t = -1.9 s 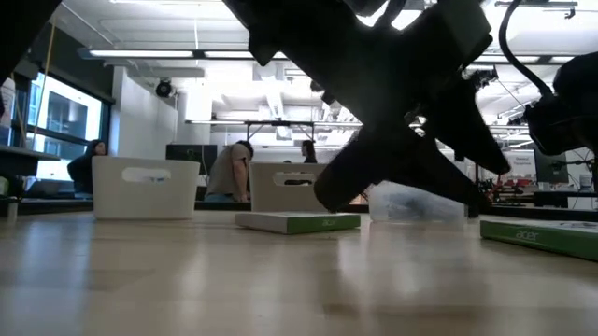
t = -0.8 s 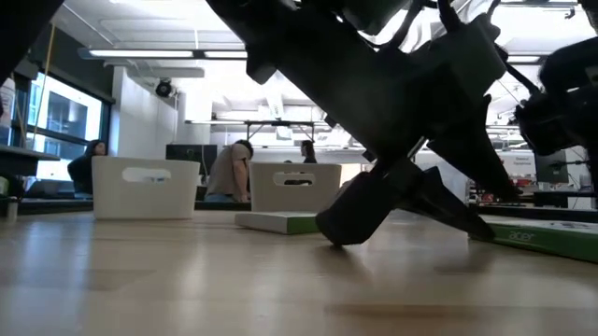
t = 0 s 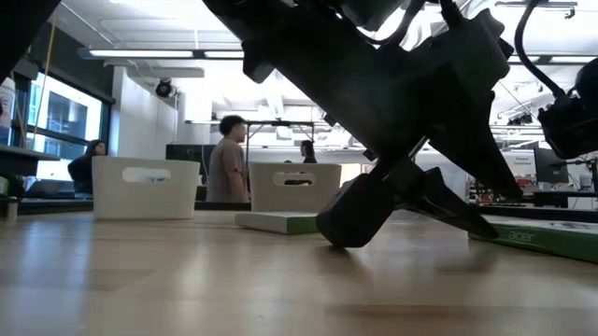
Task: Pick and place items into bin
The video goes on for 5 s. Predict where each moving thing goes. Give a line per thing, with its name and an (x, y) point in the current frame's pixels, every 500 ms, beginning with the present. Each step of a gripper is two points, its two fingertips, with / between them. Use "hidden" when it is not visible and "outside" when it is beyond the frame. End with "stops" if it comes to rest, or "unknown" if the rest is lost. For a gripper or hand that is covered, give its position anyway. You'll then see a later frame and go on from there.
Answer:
white and green Acer box: (563, 237) (562, 237) (555, 238) (548, 239) (540, 238) (530, 237) (520, 236) (524, 236) (525, 236) (532, 238) (546, 225)
robot's left gripper: (525, 173)/(502, 208) (534, 172)/(510, 208) (531, 172)/(506, 208) (502, 199)/(470, 231) (525, 191)/(489, 227) (489, 214)/(456, 246) (497, 201)/(468, 234) (485, 177)/(464, 208) (463, 203)/(437, 232) (515, 179)/(485, 213) (578, 80)/(555, 119)
robot's right gripper: outside outside outside outside outside (593, 251)/(593, 251) (575, 251)/(575, 251) (584, 256)/(584, 256) (593, 259)/(593, 259) stops

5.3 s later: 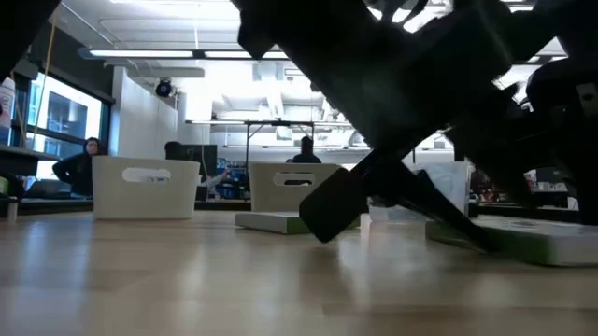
white and green Acer box: (534, 241) (528, 237) (528, 234) (528, 231) (527, 233) (524, 240) (524, 240) (523, 240) (523, 240) (522, 240) (498, 238)
robot's left gripper: (527, 164)/(493, 197) (484, 187)/(450, 215) (483, 190)/(450, 218) (487, 190)/(453, 220) (439, 182)/(411, 206) (421, 204)/(400, 219) (425, 201)/(424, 201) (423, 201)/(423, 201) (441, 189)/(441, 189) (454, 181)/(454, 181) (416, 196)/(416, 196)
robot's right gripper: outside outside outside outside outside outside outside outside outside (572, 237)/(591, 253) (553, 233)/(570, 249)

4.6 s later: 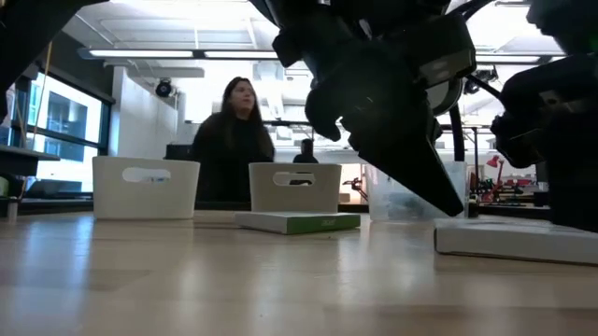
white and green Acer box: (521, 240) (493, 238) (464, 236) (454, 235) (473, 235) (487, 235) (495, 235) (504, 231) (515, 222) (508, 197) (484, 192)
robot's left gripper: (457, 179)/(457, 179) (409, 199)/(409, 199) (371, 192)/(371, 192) (369, 213)/(369, 213) (406, 200)/(406, 200) (401, 203)/(401, 203) (402, 201)/(402, 201) (425, 215)/(425, 215) (441, 212)/(441, 212) (435, 216)/(435, 216) (442, 212)/(442, 212)
robot's right gripper: (558, 234)/(576, 250) (568, 231)/(586, 248) (582, 209)/outside (548, 221)/(570, 241) (532, 226)/(554, 247) (534, 216)/(554, 239) (552, 234)/(576, 255) (510, 224)/(530, 244) (485, 207)/(502, 228) (537, 148)/(553, 182) (518, 158)/(535, 189)

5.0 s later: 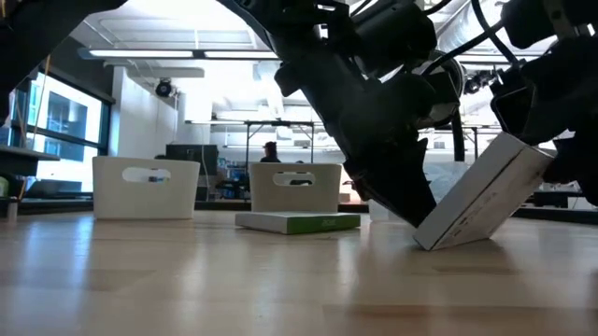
white and green Acer box: (484, 192) (487, 193) (486, 190) (486, 188) (504, 188) (522, 188) (527, 194) (531, 201) (509, 186) (469, 159) (420, 125)
robot's left gripper: (442, 212)/(442, 212) (444, 212)/(444, 212) (448, 211)/(448, 211) (449, 211)/(449, 211) (451, 213)/(451, 213) (450, 212)/(450, 212) (462, 210)/(462, 210) (501, 163)/(501, 163) (456, 58)/(456, 58) outside outside
robot's right gripper: (518, 158)/(535, 189) (518, 162)/(541, 200) (497, 138)/(520, 185) (520, 120)/(540, 169) (516, 112)/(534, 162) (518, 132)/(534, 172) (515, 148)/(535, 188) (515, 172)/(523, 187) (521, 181)/(526, 191) (494, 168)/(497, 175) (407, 102)/(409, 109)

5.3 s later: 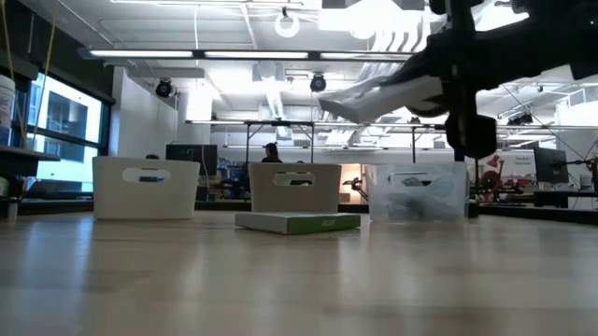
white and green Acer box: (383, 97) (370, 83) (363, 82) (347, 81) (336, 84) (293, 111) (292, 138) (295, 147) (298, 150) (299, 152) hidden
robot's left gripper: outside outside outside outside (208, 3)/(208, 3) (194, 12)/(194, 12) (171, 0)/(171, 0) stops
robot's right gripper: (381, 87)/(382, 94) (369, 74)/(370, 81) (361, 75)/(361, 81) (333, 69)/(335, 75) (324, 76)/(326, 81) (291, 104)/(294, 108) (292, 122)/(295, 125) (303, 136)/(307, 139) (300, 135)/(305, 140) (302, 138)/(309, 144) (299, 135)/(310, 145)

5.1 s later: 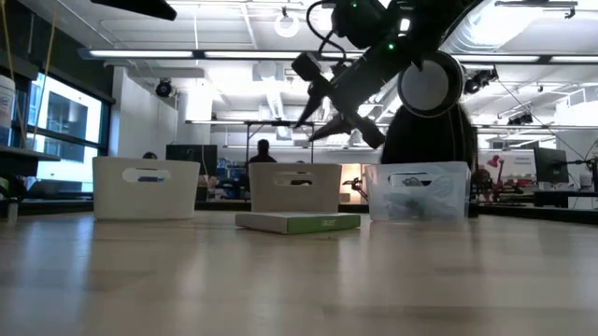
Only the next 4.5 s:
white and green Acer box: (297, 222) (297, 222) (297, 222) (297, 222) (297, 222) (298, 222) (301, 223) (305, 224) (308, 229) (309, 231)
robot's left gripper: outside outside outside (224, 57)/(224, 57) (272, 140)/(272, 140) (302, 170)/(302, 170) (282, 189)/(282, 189) (280, 208)/(280, 208) (292, 185)/(292, 185) (254, 173)/(254, 173)
robot's right gripper: (296, 130)/(307, 141) (287, 86)/(296, 99) (318, 60)/(328, 76) (379, 79)/(389, 92) (412, 76)/(421, 90) (421, 80)/(431, 93) (422, 80)/(432, 93) (424, 80)/(434, 94) (428, 82)/(438, 95) (447, 75)/(455, 90)

